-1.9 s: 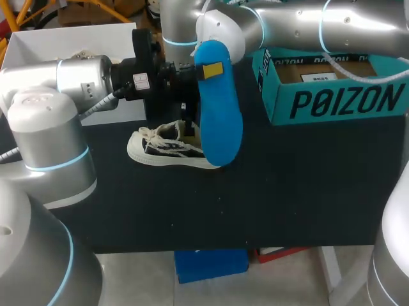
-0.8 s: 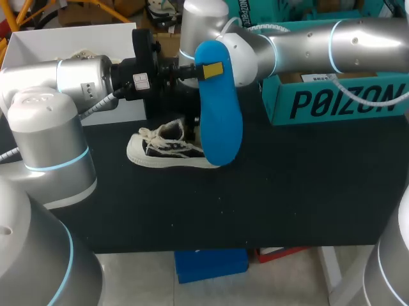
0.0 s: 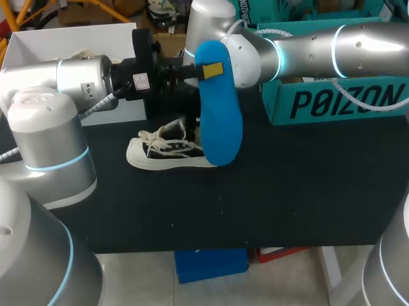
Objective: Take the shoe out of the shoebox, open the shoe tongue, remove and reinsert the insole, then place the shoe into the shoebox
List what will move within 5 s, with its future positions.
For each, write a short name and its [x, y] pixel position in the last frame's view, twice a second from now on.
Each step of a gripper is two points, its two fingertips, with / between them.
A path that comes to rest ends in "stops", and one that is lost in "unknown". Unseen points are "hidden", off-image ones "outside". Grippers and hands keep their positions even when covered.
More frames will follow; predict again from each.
black and white canvas sneaker: [175, 147] [181, 141] [187, 126] [196, 114] [203, 109] [208, 112] [208, 119] [212, 124] [212, 127] [211, 130] [209, 132]
robot's right gripper: [189, 147]/[189, 145] [193, 139]/[193, 137] [196, 123]/[196, 122] [202, 112]/[203, 111] [208, 103]/[209, 102] [213, 109]/[215, 108] [217, 114]/[218, 114] [226, 118]/[227, 118] [228, 129]/[229, 130] [223, 142]/[224, 142] [220, 140]/[234, 142]

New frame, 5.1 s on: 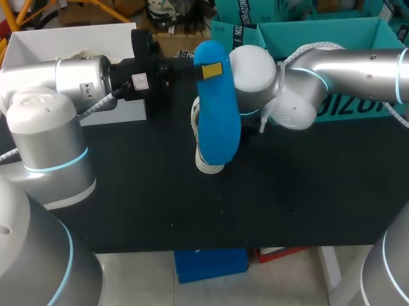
blue and white insole: [217, 104] [217, 104] [217, 104] [217, 104] [217, 104] [217, 104] [217, 104] [217, 104] [217, 104] [217, 104] [219, 95]
robot's right gripper: [219, 138]/[237, 141] [217, 131]/[245, 134] [221, 120]/[250, 121] [222, 112]/[252, 114] [226, 109]/[255, 112] [230, 102]/[256, 109] [233, 103]/[257, 112] [246, 92]/[259, 110] [246, 87]/[251, 107] [248, 96]/[252, 116] [247, 101]/[250, 120]

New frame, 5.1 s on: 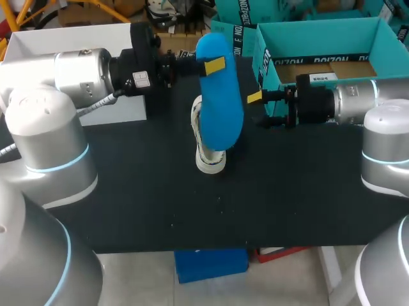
blue and white insole: [220, 93] [207, 106] [199, 111] [201, 109] [197, 140] [191, 166] [191, 168] [198, 191] [193, 197] [188, 181] [190, 161]
robot's left gripper: [226, 56]/[226, 58] [219, 90]/[220, 93] [209, 104]/[208, 108] [209, 106]/[208, 109] [214, 161]/[214, 164] [199, 188]/[199, 191] [201, 185]/[202, 188] [216, 224]/[216, 226] [205, 230]/[205, 231] [199, 212]/[199, 212] [201, 189]/[201, 190]

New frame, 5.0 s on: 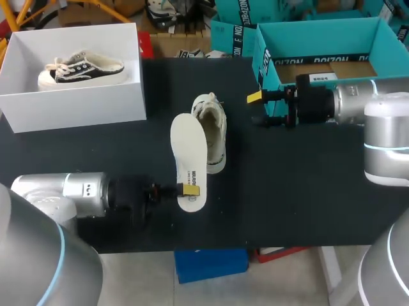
blue and white insole: [190, 161] [202, 135] [210, 128] stops
robot's left gripper: [201, 189]/[201, 190] [212, 160]/[212, 161] [221, 152]/[221, 152] [221, 151]/[221, 152] [221, 151]/[221, 152] [221, 151]/[221, 152] [221, 151]/[221, 152] [221, 151]/[221, 152] [221, 151]/[221, 152] [221, 151]/[221, 153] [222, 146]/[220, 156]
robot's right gripper: [247, 100]/[250, 119] [247, 100]/[250, 119] [247, 100]/[250, 119] [242, 102]/[245, 119] [228, 106]/[232, 120] [222, 103]/[227, 118] [216, 103]/[222, 117] [211, 106]/[217, 120] [212, 114]/[214, 119] stops

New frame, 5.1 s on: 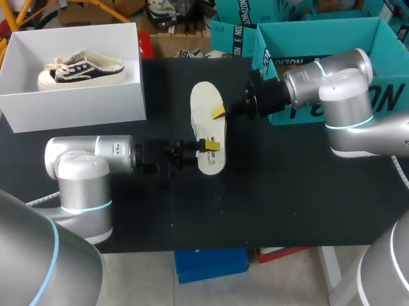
robot's left gripper: [221, 145]/[219, 156] [218, 139]/[213, 152] [213, 133]/[202, 147] [202, 124]/[183, 135] [205, 120]/[179, 128] [214, 117]/[183, 122] [219, 114]/[186, 117] [217, 122]/[184, 125] [229, 120]/[192, 126] [235, 133]/[197, 139] [231, 135]/[195, 140]

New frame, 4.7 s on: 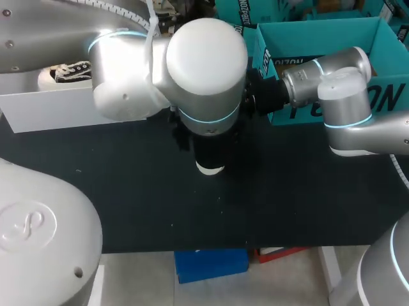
robot's left gripper: [232, 139]/[195, 144] [231, 129]/[194, 132] [224, 107]/[188, 109] [219, 87]/[184, 90] [218, 69]/[184, 73] [218, 52]/[185, 57] [218, 57]/[185, 61] [222, 81]/[188, 85] [225, 105]/[191, 110] [231, 125]/[196, 130] [236, 133]/[202, 139]

